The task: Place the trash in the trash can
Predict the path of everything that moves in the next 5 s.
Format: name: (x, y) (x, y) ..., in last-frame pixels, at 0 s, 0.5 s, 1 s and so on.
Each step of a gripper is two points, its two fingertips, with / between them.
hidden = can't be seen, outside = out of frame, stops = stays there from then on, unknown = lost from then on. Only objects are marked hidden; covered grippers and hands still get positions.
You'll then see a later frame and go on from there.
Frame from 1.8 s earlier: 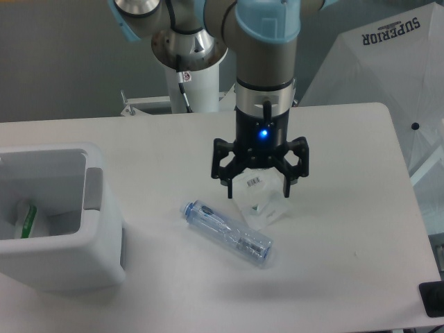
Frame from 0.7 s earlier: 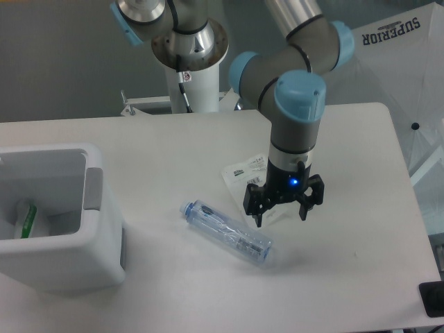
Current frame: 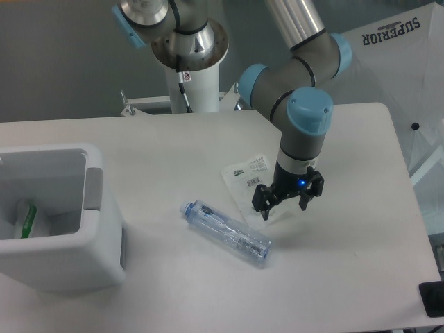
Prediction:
white plastic wrapper: (255, 189) (255, 189) (255, 189) (255, 189) (257, 190) (278, 198) (284, 199) (277, 195) (165, 181) (51, 168) (23, 164)
gripper: (301, 209)/(266, 218) (303, 199)/(270, 209) (292, 197)/(261, 207) (284, 202)/(261, 209) (279, 206)/(267, 210) (283, 210)/(278, 211) (314, 209)/(309, 211) (305, 186)/(298, 186) (192, 147)/(183, 145) (46, 127)/(33, 123) outside

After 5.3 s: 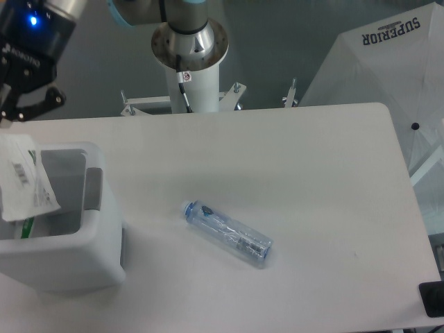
white plastic wrapper: (24, 178) (31, 190) (36, 198) (40, 205) (41, 207) (49, 207) (53, 209) stops
gripper: outside (3, 176)/outside (19, 193)/(6, 189) (39, 203)/(27, 200) (39, 207)/(28, 204) (34, 205)/(12, 199) (45, 202)/outside (112, 184)/(49, 173) (243, 204)/(195, 214) (272, 230)/(237, 250) (278, 236)/(248, 259)

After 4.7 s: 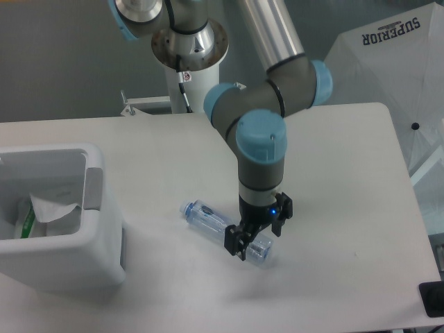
clear plastic bottle: (228, 232) (228, 232) (228, 232) (228, 232) (228, 232) (225, 231) (223, 227) (224, 224) (239, 232) (233, 233) (162, 198)
gripper: (276, 236)/(243, 257) (282, 236)/(253, 260) (281, 240)/(253, 265) (280, 242)/(253, 266) (279, 243)/(253, 265) (274, 244)/(252, 263) (267, 246)/(247, 262) (266, 246)/(247, 262) (283, 249)/(261, 266) (302, 261)/(271, 281) (234, 220)/(186, 236)

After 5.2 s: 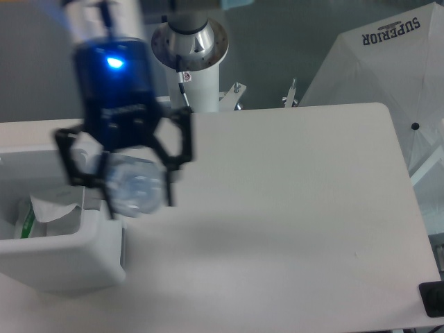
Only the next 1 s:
clear plastic bottle: (125, 179) (29, 194) (47, 208)
gripper: (181, 202)/(127, 215) (55, 220)/outside (50, 231)/outside

